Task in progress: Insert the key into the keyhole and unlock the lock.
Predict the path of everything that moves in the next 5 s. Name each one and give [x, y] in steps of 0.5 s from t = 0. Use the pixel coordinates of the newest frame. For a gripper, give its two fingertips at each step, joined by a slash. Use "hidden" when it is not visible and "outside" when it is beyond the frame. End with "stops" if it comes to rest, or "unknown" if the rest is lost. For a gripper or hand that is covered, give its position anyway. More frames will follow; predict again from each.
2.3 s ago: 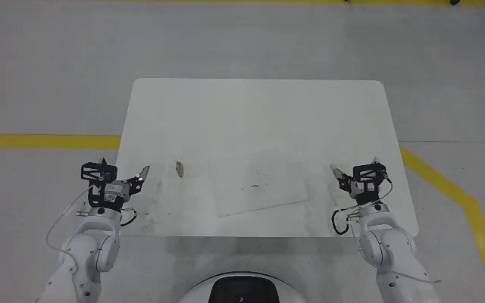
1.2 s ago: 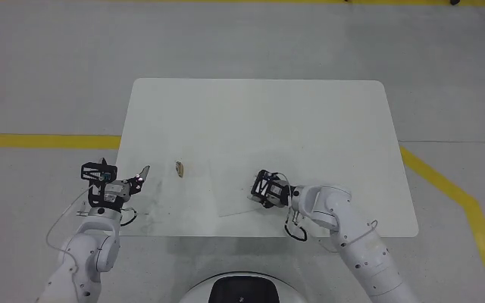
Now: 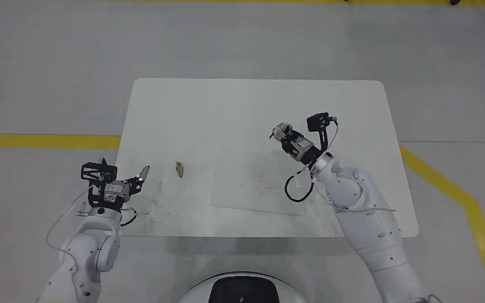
small silver key with ring: [274, 133] [270, 135] [266, 136] [260, 141] [256, 144] [255, 146] [255, 147] [254, 150] [253, 155] [252, 161] [257, 151]
robot's left gripper: [100, 161]/[150, 168] [112, 157]/[158, 167] [186, 157]/[177, 181] [232, 159]/[234, 167] [248, 153]/[253, 155] [249, 148]/[251, 149] [252, 149]/[252, 149] [244, 144]/[244, 144] [245, 152]/[245, 152] [246, 155]/[246, 155] [228, 144]/[235, 149]
robot's right gripper: [273, 128]/[273, 128] [273, 130]/[273, 130] [267, 129]/[267, 129] [261, 134]/[261, 134] [256, 137]/[256, 137] [255, 139]/[255, 139] [253, 141]/[253, 141] [252, 155]/[252, 155] [254, 156]/[254, 154] [250, 160]/[250, 160] [251, 156]/[251, 156]

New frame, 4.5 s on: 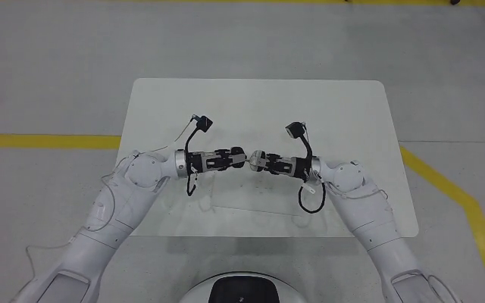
brass padlock: hidden hidden [180, 169] [180, 168] [181, 166] [183, 164] [183, 164] [183, 164] [192, 156] [202, 145] [209, 134]
small silver key with ring: [252, 161] [257, 151] [261, 143] [261, 143] [261, 143] [261, 143] [261, 143] [261, 143] [261, 144] [251, 150] [216, 166]
robot's left gripper: [246, 155]/[246, 155] [228, 144]/[235, 149] [152, 168]/[189, 188] [167, 164]/[192, 172] [181, 169]/[182, 169] [177, 166]/[183, 168] [172, 158]/[191, 165] [183, 159]/[183, 159] [192, 140]/[192, 140] [199, 139]/[198, 139] [206, 124]/[205, 124]
robot's right gripper: [250, 160]/[250, 160] [251, 156]/[251, 156] [262, 142]/[262, 142] [262, 142]/[262, 142] [262, 142]/[262, 142] [262, 142]/[262, 142] [262, 142]/[262, 142] [262, 142]/[262, 142] [262, 142]/[262, 142] [251, 147]/[251, 147] [215, 180]/[215, 180]

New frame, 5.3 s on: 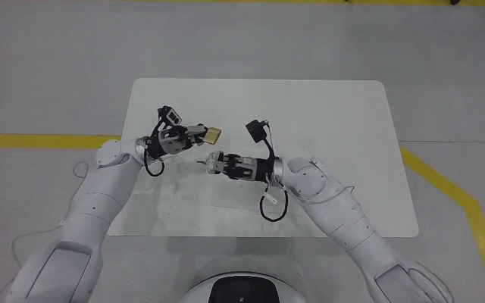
brass padlock: [209, 135] [208, 133] [211, 136] [212, 140] [204, 141] [206, 143] [213, 140] [223, 133] [226, 128] [229, 122] [231, 117]
small silver key with ring: [205, 163] [206, 142] [229, 131] [234, 123] [245, 125] [253, 132] [259, 136] [268, 139] [259, 126] [251, 113] [244, 103]
robot's left gripper: [207, 128]/[206, 128] [205, 133]/[205, 132] [207, 132]/[207, 132] [208, 136]/[207, 135] [199, 136]/[199, 135] [207, 143]/[207, 143] [220, 132]/[220, 132] [219, 128]/[219, 127] [222, 103]/[222, 103] [219, 106]/[219, 106] [223, 111]/[223, 111]
robot's right gripper: [206, 163]/[206, 163] [207, 144]/[207, 144] [230, 130]/[230, 130] [236, 123]/[236, 123] [247, 124]/[247, 124] [249, 131]/[249, 131] [269, 139]/[268, 139] [269, 139]/[269, 139] [267, 116]/[267, 116] [259, 102]/[259, 103] [247, 101]/[246, 101]

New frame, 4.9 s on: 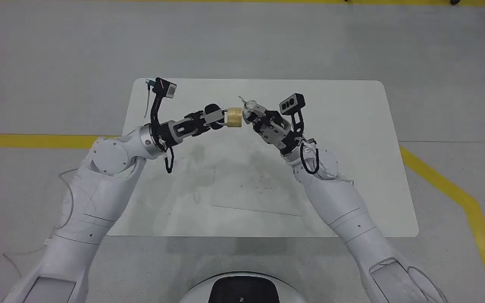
brass padlock: [231, 117] [229, 116] [230, 118] [230, 118] [231, 116] [234, 117] [228, 116] [209, 122] [212, 127] [220, 131] [228, 136]
small silver key with ring: [245, 103] [242, 104] [243, 101] [237, 104] [237, 105] [240, 102] [239, 103] [269, 119] [273, 128] [271, 137] [269, 145]
robot's left gripper: [224, 112]/[224, 112] [224, 110]/[224, 110] [225, 111]/[225, 111] [224, 110]/[225, 110] [226, 111]/[227, 111] [229, 115]/[229, 115] [228, 112]/[228, 112] [206, 115]/[206, 115] [222, 131]/[221, 130] [222, 131]/[221, 130] [229, 132]/[229, 131]
robot's right gripper: [247, 102]/[246, 102] [244, 104]/[243, 104] [248, 99]/[248, 99] [238, 103]/[238, 103] [240, 103]/[239, 103] [243, 101]/[242, 102] [243, 103]/[242, 103] [280, 112]/[279, 112] [273, 141]/[273, 141] [274, 139]/[274, 139] [271, 145]/[270, 145]

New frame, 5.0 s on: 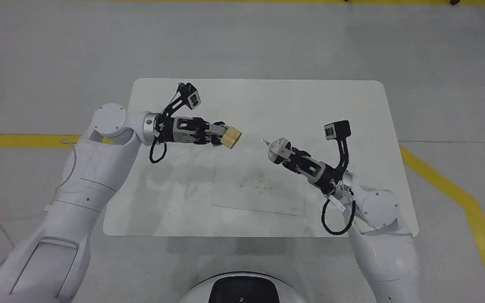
brass padlock: [228, 136] [231, 135] [233, 135] [233, 135] [233, 140] [226, 136] [222, 126] [224, 127] [231, 138] [234, 142] [235, 141]
small silver key with ring: [269, 145] [258, 145] [251, 145] [254, 140] [252, 120] [245, 121] [236, 138] [236, 148] [241, 152] stops
robot's left gripper: [229, 132]/[229, 131] [232, 126]/[232, 126] [233, 132]/[233, 131] [234, 133]/[234, 132] [234, 138]/[234, 138] [234, 134]/[234, 133] [228, 116]/[228, 116] [233, 125]/[233, 124] [239, 139]/[239, 138] stops
robot's right gripper: [271, 145]/[270, 145] [258, 148]/[258, 148] [252, 144]/[252, 144] [251, 145]/[251, 145] [262, 118]/[261, 118] [235, 126]/[235, 126] [236, 148]/[236, 148] [238, 145]/[238, 146] [244, 149]/[244, 150] [243, 150]/[243, 150] [245, 145]/[245, 146]

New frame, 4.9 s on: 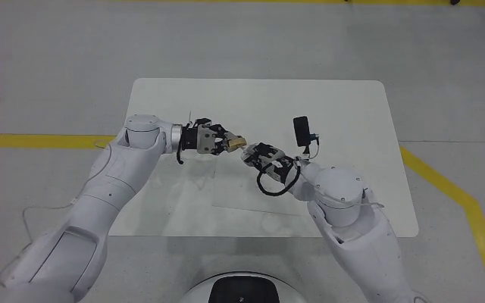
brass padlock: [235, 142] [235, 139] [236, 137] [238, 135] [241, 133] [241, 133] [241, 132] [240, 131] stops
small silver key with ring: [245, 151] [244, 150] [242, 149] [246, 148] [250, 145] [248, 142] [249, 140] [249, 139] [248, 137] stops
robot's left gripper: [242, 140]/[242, 140] [243, 140]/[243, 139] [242, 135]/[242, 134] [244, 126]/[244, 125] [245, 128]/[245, 128] [245, 129]/[245, 128] [245, 129]/[245, 128] [246, 131]/[246, 130] [247, 130]/[247, 130] [240, 122]/[240, 122] [242, 125]/[242, 125]
robot's right gripper: [245, 146]/[245, 146] [245, 145]/[245, 145] [242, 145]/[242, 145] [258, 138]/[258, 139] [250, 142]/[250, 142] [251, 138]/[251, 138] [252, 137]/[252, 137] [252, 137]/[252, 137] [251, 132]/[253, 141] [238, 143]/[253, 179] [244, 139]/[247, 172]

